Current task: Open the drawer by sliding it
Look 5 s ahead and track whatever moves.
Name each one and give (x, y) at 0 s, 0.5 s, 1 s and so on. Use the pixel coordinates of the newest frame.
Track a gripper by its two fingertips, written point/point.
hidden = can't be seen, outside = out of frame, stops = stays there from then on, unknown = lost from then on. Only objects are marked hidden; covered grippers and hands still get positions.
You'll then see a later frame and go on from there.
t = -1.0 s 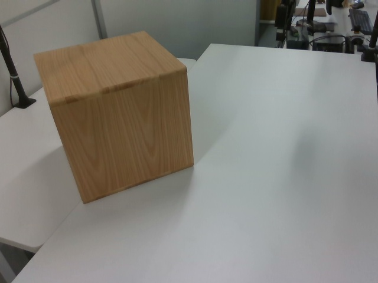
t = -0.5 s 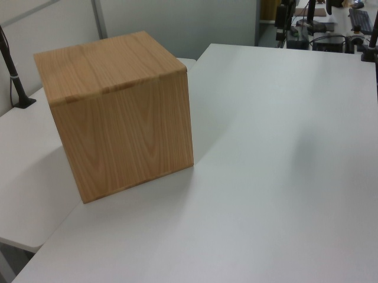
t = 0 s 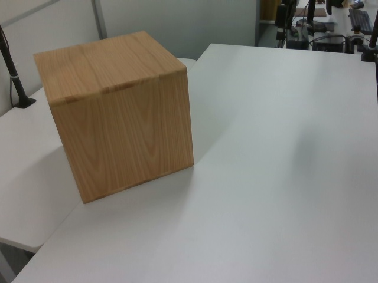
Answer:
gripper: (287, 29)/(280, 39) (278, 24)/(263, 27) (242, 43)/(224, 37) (206, 64)/(196, 58) (192, 72)/(184, 65) (191, 67)/(183, 60) (186, 60)/(178, 51) (177, 71)/(169, 63) (172, 70)/(169, 67) (173, 70)/(170, 67) (178, 68)/(175, 65)

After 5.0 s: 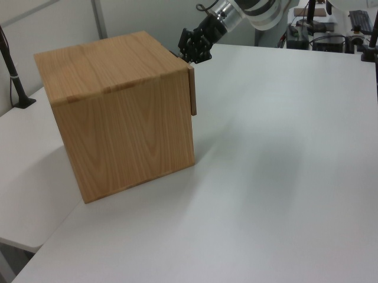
wooden drawer: (129, 82) (140, 80) (149, 78) (166, 73) (188, 67) (205, 63) (212, 62) stops
gripper: (178, 68)/(176, 65) (187, 65)/(184, 63) (194, 63)/(191, 60) (208, 58)/(205, 56) (226, 53)/(224, 51) (243, 47)/(240, 46) (248, 44)/(244, 42) (261, 29)/(249, 21) (282, 10)/(266, 2) (305, 3)/(288, 2) (305, 17)/(290, 23)

